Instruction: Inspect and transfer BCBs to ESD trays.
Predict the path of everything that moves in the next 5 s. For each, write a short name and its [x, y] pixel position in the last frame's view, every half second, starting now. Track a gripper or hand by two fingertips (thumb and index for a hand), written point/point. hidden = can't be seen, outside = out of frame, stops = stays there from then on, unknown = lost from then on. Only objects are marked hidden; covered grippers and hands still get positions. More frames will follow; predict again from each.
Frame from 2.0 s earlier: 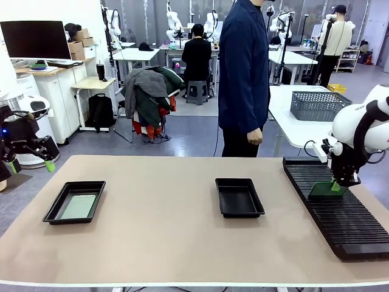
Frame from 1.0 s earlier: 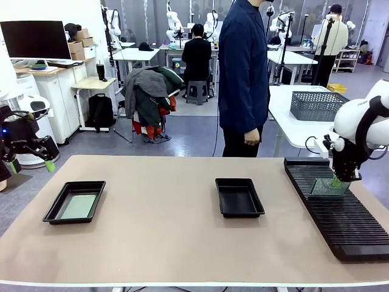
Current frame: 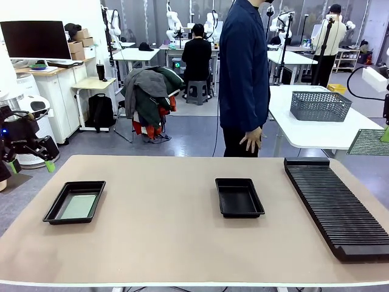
green circuit board: [371, 142] [371, 142] [366, 142] [340, 141] [307, 142] [278, 151] [258, 164] [244, 177] [239, 183] [236, 188] [234, 192]
robot's right gripper: [384, 140]/[384, 140] [384, 139]/[384, 139] [382, 139]/[383, 139] [345, 137]/[345, 137] [313, 140]/[313, 140] [281, 148]/[281, 148] [261, 163]/[261, 163] [248, 176]/[248, 175] [241, 181]/[241, 181] [239, 187]/[238, 187] [236, 191]/[236, 191]

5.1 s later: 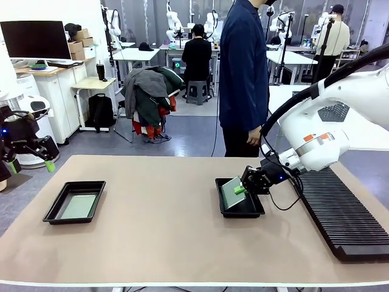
green circuit board: [234, 193] [235, 194] [236, 195] [237, 196] [239, 197] [239, 199] stops
robot's right gripper: [236, 192]/[236, 191] [237, 193]/[237, 193] [238, 194]/[237, 194] [241, 197]/[238, 194] [246, 197]/[238, 191] [256, 195]/[242, 189] [272, 183]/[249, 178] [280, 173]/[255, 170] stops

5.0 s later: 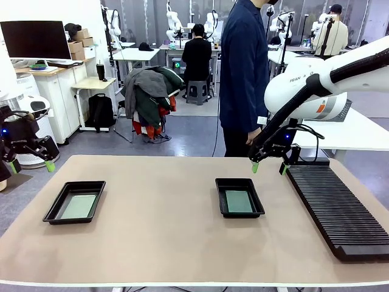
human hand: [260, 142]/[255, 145] [260, 142]/[255, 145] [261, 141]/[257, 144] [263, 137]/[259, 140] [260, 133]/[255, 136] [256, 130]/[251, 134] stops
robot's left gripper: [50, 171]/[21, 171] [58, 166]/[29, 166] [106, 154]/[76, 151] [158, 153]/[130, 152] [191, 160]/[165, 160] [212, 169]/[186, 170] [221, 180]/[197, 180] [227, 189]/[202, 188] [225, 193]/[203, 192] [222, 194]/[206, 193] [220, 194]/[211, 194]
robot's right gripper: [280, 173]/[255, 171] [282, 174]/[257, 171] [300, 183]/[277, 174] [306, 188]/[287, 177] [313, 189]/[295, 177] stops

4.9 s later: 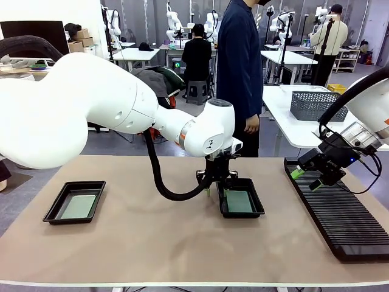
green circuit board: [239, 201] [239, 201] [236, 202] [236, 202] [236, 201] [236, 199] [234, 196] [212, 194] [183, 199] [154, 200] [134, 202]
black plastic tray: [239, 198] [239, 198] [236, 199] [236, 199] [236, 198] [236, 196] [234, 192] [212, 191] [183, 194] [155, 196] [134, 198]
robot's left gripper: [221, 195]/[211, 194] [218, 194]/[215, 194] [217, 193]/[217, 193] [218, 193]/[217, 193] [219, 191]/[218, 191] [219, 190]/[218, 190] [215, 189]/[215, 189] [196, 186]/[195, 187] [165, 190]/[164, 190] [137, 191]/[136, 191] [120, 193]/[119, 193]

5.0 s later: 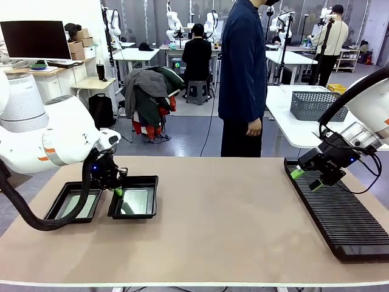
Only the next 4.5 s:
green circuit board: [134, 202] [131, 204] [128, 207] stops
black plastic tray: [134, 198] [131, 200] [128, 202] stops
human hand: [260, 133]/[255, 136] [259, 136]/[254, 139] [258, 140]/[253, 143] [260, 141]/[255, 144] [263, 142]/[258, 145] [265, 139]/[260, 146] [266, 136]/[261, 147] [266, 136]/[261, 147] [265, 139]/[260, 147] [264, 141]/[259, 146]
robot's left gripper: [120, 193]/[119, 193] [113, 194]/[112, 194] [111, 198]/[110, 198] [112, 200]/[111, 200] [114, 200]/[110, 200] [116, 196]/[106, 197] [118, 188]/[97, 189] [111, 182]/[81, 181] [106, 175]/[75, 174] [105, 175]/[74, 173]

